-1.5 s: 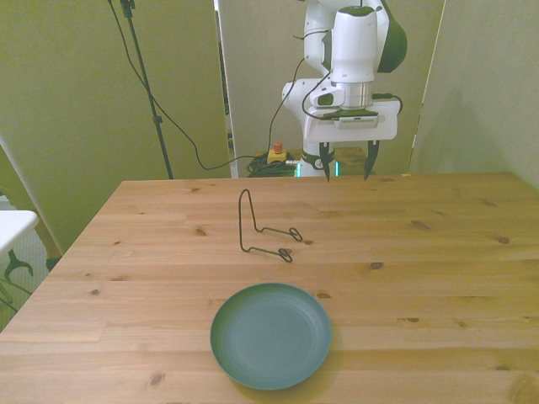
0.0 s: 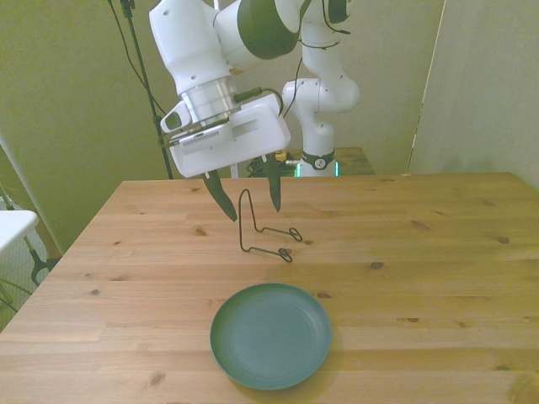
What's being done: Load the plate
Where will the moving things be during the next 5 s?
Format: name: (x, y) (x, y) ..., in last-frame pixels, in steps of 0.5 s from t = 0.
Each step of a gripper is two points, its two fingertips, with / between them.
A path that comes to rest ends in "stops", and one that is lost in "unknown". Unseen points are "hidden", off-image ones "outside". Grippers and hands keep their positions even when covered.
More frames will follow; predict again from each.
teal plate: (270, 336) (270, 336) (270, 336) (271, 336) (274, 337) (280, 339) (283, 336) (276, 306) (237, 249) (223, 210) (234, 193)
robot gripper: (235, 221)/(278, 211) (236, 257)/(276, 252) (231, 286)/(270, 283) (226, 303)/(265, 303) (234, 311)/(269, 313) (240, 312)/(261, 314) (242, 310)/(249, 311) (228, 290)/(233, 291) (193, 229)/(198, 229) (183, 182)/(187, 183) (198, 154)/(201, 156)

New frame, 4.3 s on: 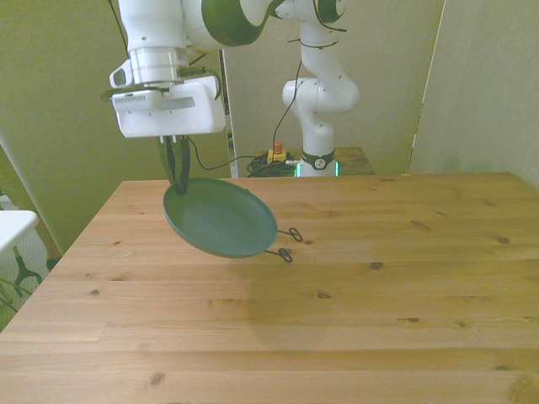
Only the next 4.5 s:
teal plate: (220, 218) (229, 199) (244, 188) (261, 187) (274, 199) (276, 205) (272, 203) (268, 204) (266, 208) (264, 209)
robot gripper: (178, 194)/(182, 194) (190, 164)/(194, 165) (213, 145)/(216, 148) (238, 142)/(240, 144) (257, 153)/(259, 156) (264, 158)/(267, 160) (263, 157)/(265, 159) (260, 160)/(261, 162) (257, 164)/(258, 167) (253, 166)/(255, 168)

